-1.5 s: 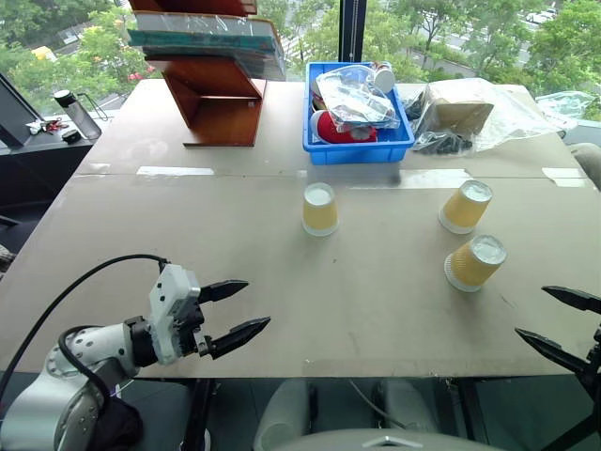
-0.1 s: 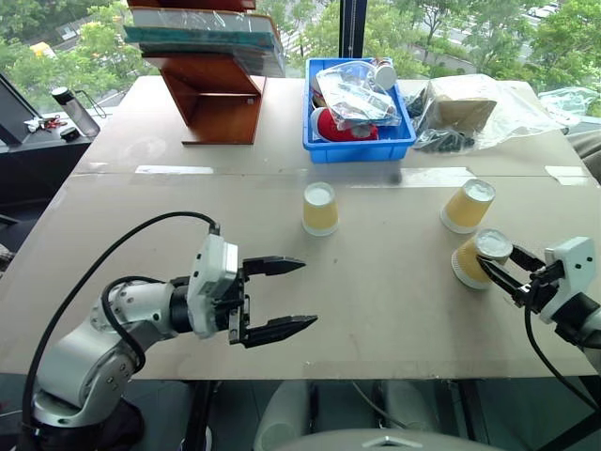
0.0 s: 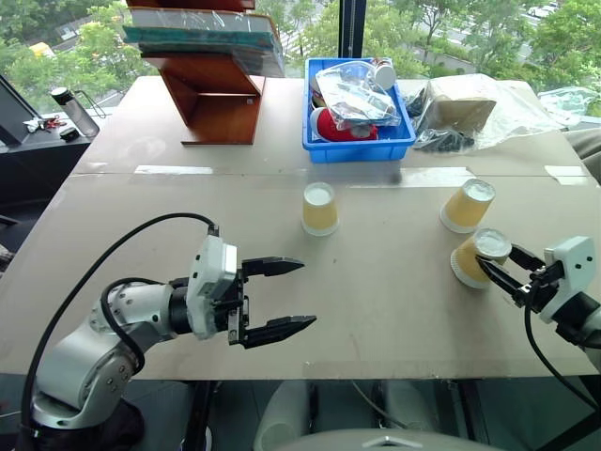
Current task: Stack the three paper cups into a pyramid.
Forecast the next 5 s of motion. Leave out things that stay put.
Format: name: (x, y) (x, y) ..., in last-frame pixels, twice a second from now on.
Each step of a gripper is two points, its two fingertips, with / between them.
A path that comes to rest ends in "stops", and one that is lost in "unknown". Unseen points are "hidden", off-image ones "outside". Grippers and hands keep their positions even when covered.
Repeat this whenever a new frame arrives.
yellow paper cup: (480, 258) (444, 257) (407, 256) (394, 259) (380, 260) (366, 262) (358, 264) stops
yellow paper cup: (466, 206) (466, 206) (466, 206) (466, 206) (466, 206) (466, 206) (466, 206) (466, 206) (466, 206) (462, 210) (444, 230)
left gripper: (305, 265)/(316, 318) (289, 271)/(304, 321) (273, 277)/(292, 325) (268, 279)/(287, 327) (261, 281)/(279, 330) (255, 283)/(272, 333) (254, 282)/(269, 333) (264, 270)/(279, 321) (267, 264)/(283, 316) (267, 256)/(284, 308) (266, 258)/(283, 309)
right gripper: (497, 241)/(475, 256) (459, 238)/(440, 256) (421, 236)/(404, 257) (407, 238)/(392, 261) (393, 238)/(377, 267) (379, 238)/(363, 273) (388, 228)/(368, 270) (481, 188)/(444, 213) (490, 178)/(452, 194) (476, 187)/(447, 202) (457, 205)/(430, 223)

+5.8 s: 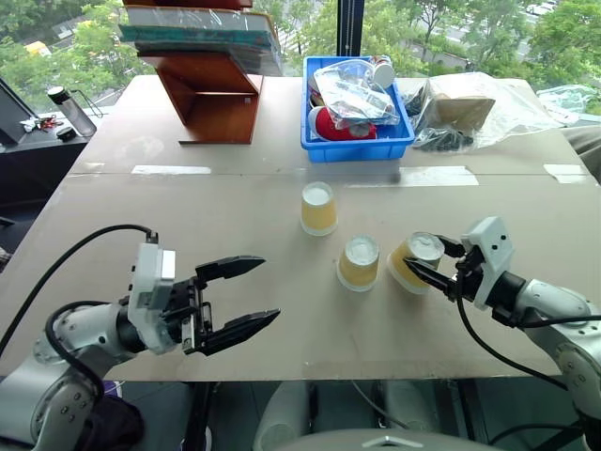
yellow paper cup: (358, 264) (354, 264) (348, 265) (345, 265) stops
yellow paper cup: (415, 263) (405, 263) (394, 265) (390, 268) stops
yellow paper cup: (319, 210) (319, 210) (319, 210) (319, 210) (319, 210) (320, 210) (322, 210) (331, 213) (354, 223) (377, 232) (378, 236)
left gripper: (266, 260)/(281, 310) (263, 265)/(277, 317) (261, 270)/(275, 322) (257, 254)/(275, 297) (257, 227)/(283, 252) (285, 214)/(304, 237) (313, 202)/(326, 221) (333, 199)/(343, 220) (358, 206)/(367, 232) (383, 213)/(392, 244) (359, 217)/(370, 249)
right gripper: (425, 235)/(403, 258) (415, 236)/(392, 259) (403, 237)/(380, 260) (418, 235)/(396, 270) (450, 227)/(432, 279) (456, 228)/(436, 281) (463, 228)/(441, 282) (472, 231)/(447, 286) (486, 239)/(460, 293) (501, 248)/(473, 301) (498, 249)/(474, 300)

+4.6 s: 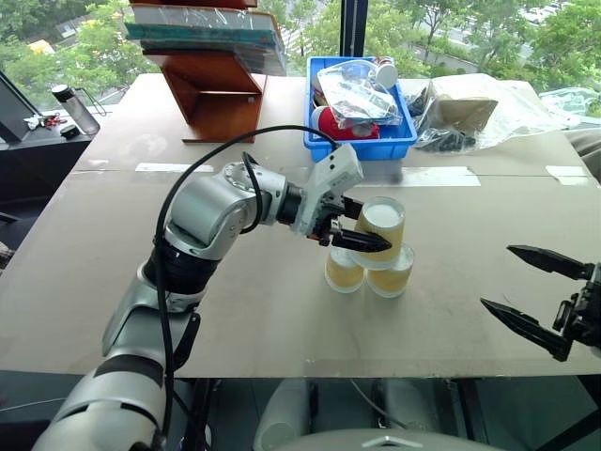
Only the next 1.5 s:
left gripper: (384, 215)/(393, 246) (352, 217)/(364, 250) (321, 219)/(336, 253) (295, 227)/(313, 260)
right gripper: (506, 247)/(480, 299) (496, 249)/(473, 300) (486, 252)/(466, 302) (483, 262)/(466, 312)

